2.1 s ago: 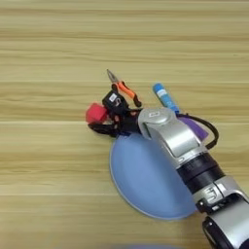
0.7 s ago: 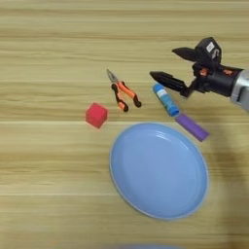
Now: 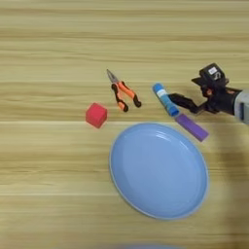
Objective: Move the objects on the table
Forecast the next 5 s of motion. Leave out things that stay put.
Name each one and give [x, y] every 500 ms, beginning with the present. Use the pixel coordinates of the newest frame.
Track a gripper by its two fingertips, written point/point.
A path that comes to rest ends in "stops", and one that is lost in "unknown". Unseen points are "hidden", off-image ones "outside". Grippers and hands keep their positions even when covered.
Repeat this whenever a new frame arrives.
blue glue stick: [166, 100] [166, 100] [166, 99] [163, 92] [156, 88] [148, 107] [147, 135] [146, 148] [147, 150] stops
black robot gripper: [167, 96]/[191, 80] [164, 107]/[182, 95] [164, 109]/[176, 101] [162, 102]/[171, 95] [155, 99]/[164, 90] [150, 118]/[156, 105] [149, 145]/[154, 130] [151, 157]/[154, 141] [150, 156]/[153, 135] [160, 121]/[168, 92] [177, 116]/[191, 90]

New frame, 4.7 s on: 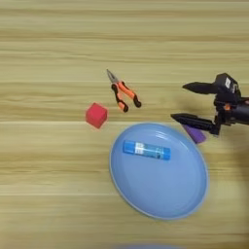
purple rectangular block: [192, 128] [192, 128] [192, 128] [193, 127] [194, 124] [190, 120] [171, 116] [161, 140] [157, 165] [157, 173] [157, 179]
black robot gripper: [170, 116]/[182, 87] [181, 116]/[197, 92] [182, 124]/[195, 102] [182, 130]/[192, 110] [183, 126]/[190, 112] [178, 122]/[183, 112] [159, 120]/[163, 107] [150, 146]/[152, 132] [147, 171]/[147, 155] [146, 176]/[144, 154] [142, 168]/[141, 141]

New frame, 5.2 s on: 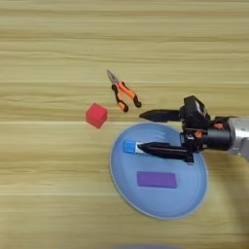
orange and black pliers: [123, 92] [123, 92] [123, 92] [123, 92] [123, 92] [123, 92] [123, 92] [123, 91] [143, 72] [179, 88] [194, 103]
black robot gripper: [137, 146]/[139, 116] [121, 109]/[137, 83] [119, 100]/[145, 81] [118, 102]/[143, 85] [118, 104]/[141, 88] [117, 103]/[138, 89] [116, 102]/[135, 89] [115, 100]/[132, 89] [135, 82]/[153, 70] [171, 97]/[188, 85] [185, 111]/[203, 100]

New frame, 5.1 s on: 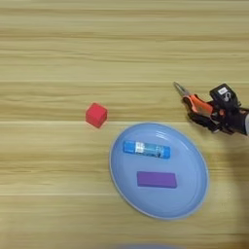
orange and black pliers: [197, 107] [199, 111] stops
red cube: [96, 115] [96, 115] [96, 115] [96, 115] [96, 115] [96, 115] [96, 115] [97, 114] [98, 110] [99, 107] [145, 75]
black robot gripper: [188, 114]/[206, 103] [189, 120]/[207, 109] [185, 113]/[206, 99] [166, 99]/[191, 80] [133, 102]/[153, 77] [103, 119]/[121, 91] [90, 127]/[108, 100] [87, 126]/[104, 103] [90, 118]/[103, 100] [92, 110]/[103, 96] [138, 77]/[151, 66]

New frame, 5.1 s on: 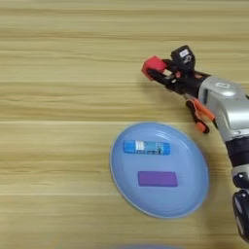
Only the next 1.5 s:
red cube: [154, 68] [171, 75] [176, 88] [178, 98]
black robot gripper: [147, 70]/[161, 60] [163, 76]/[178, 67] [169, 89]/[183, 80] [171, 100]/[185, 90]

